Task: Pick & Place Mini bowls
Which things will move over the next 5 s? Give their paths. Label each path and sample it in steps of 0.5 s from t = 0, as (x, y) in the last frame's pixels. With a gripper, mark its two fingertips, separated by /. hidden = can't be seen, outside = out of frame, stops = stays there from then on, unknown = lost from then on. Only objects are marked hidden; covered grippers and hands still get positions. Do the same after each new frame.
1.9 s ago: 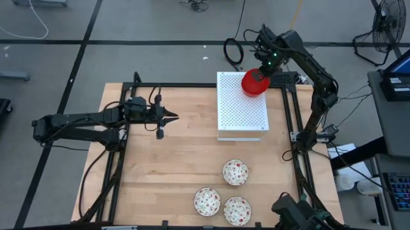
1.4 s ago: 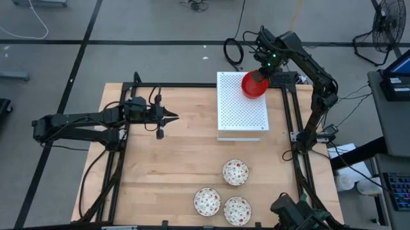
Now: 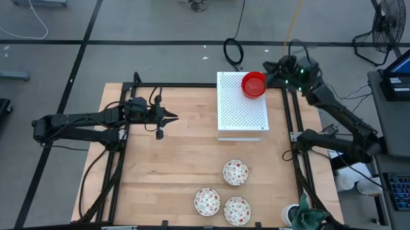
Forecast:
robot's right gripper: (263, 62)/(265, 61) (259, 76)/(259, 76) (257, 74)/(257, 74) (248, 73)/(248, 73) (237, 75)/(237, 75) (242, 70)/(242, 70) (241, 91)/(241, 91) (239, 117)/(239, 117) (241, 141)/(241, 141) (243, 155)/(243, 155) (244, 158)/(244, 158)

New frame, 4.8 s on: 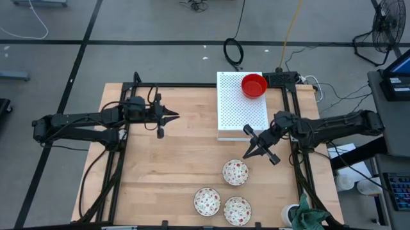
robot's left gripper: (180, 115)/(180, 117) (181, 115)/(181, 117) (182, 126)/(181, 128) (177, 143)/(176, 145) (168, 165)/(166, 167) (183, 152)/(182, 154) (184, 145)/(183, 147) (185, 139)/(184, 141) (185, 134)/(185, 137) stops
robot's right gripper: (244, 158)/(244, 158) (244, 158)/(244, 158) (244, 158)/(244, 158) (244, 158)/(244, 158) (244, 158)/(244, 158) (236, 150)/(235, 146) (242, 163)/(244, 154) (245, 166)/(249, 160) (241, 168)/(245, 163) (243, 167)/(245, 163) (243, 164)/(243, 164)

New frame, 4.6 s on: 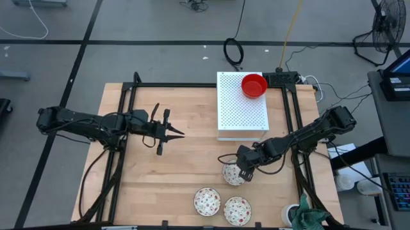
white floral mini bowl: (235, 172) (238, 178) (239, 169) (237, 162) (235, 154) (233, 145) (233, 129) (232, 113) (235, 108) (235, 110) (235, 113)
robot's right gripper: (243, 167)/(245, 163) (243, 164)/(243, 164) (241, 159)/(241, 159) (241, 155)/(241, 155) (241, 147)/(241, 147) (235, 132)/(235, 132) (235, 100)/(235, 100) (235, 96)/(235, 96) (240, 98)/(240, 98) (240, 99)/(240, 99) (240, 105)/(240, 105)

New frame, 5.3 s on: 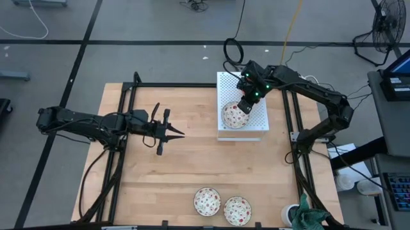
robot's right gripper: (240, 106)/(240, 106) (240, 106)/(240, 105) (238, 105)/(239, 104) (237, 104)/(240, 100) (240, 101)/(242, 98) (234, 117)/(234, 112) (234, 144)/(232, 138) (240, 167)/(237, 160) (236, 191)/(232, 181) (238, 196)/(235, 186) (237, 200)/(236, 190)

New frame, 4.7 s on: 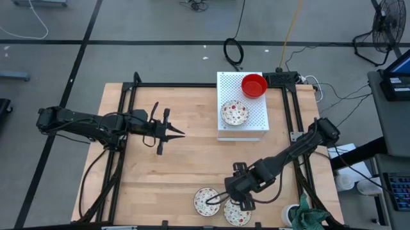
white floral mini bowl: (238, 211) (238, 211) (239, 209) (241, 205) (243, 202) (243, 199) (243, 196) stops
robot's left gripper: (185, 134)/(185, 136) (186, 126)/(186, 129) stops
robot's right gripper: (237, 196)/(236, 186) (238, 204)/(237, 194) (244, 199)/(245, 189) (244, 199)/(246, 190) (244, 191)/(247, 182) (244, 183)/(247, 175) (248, 188)/(250, 179) (249, 190)/(251, 181) (250, 188)/(252, 179) (248, 186)/(250, 177) (247, 187)/(249, 178)

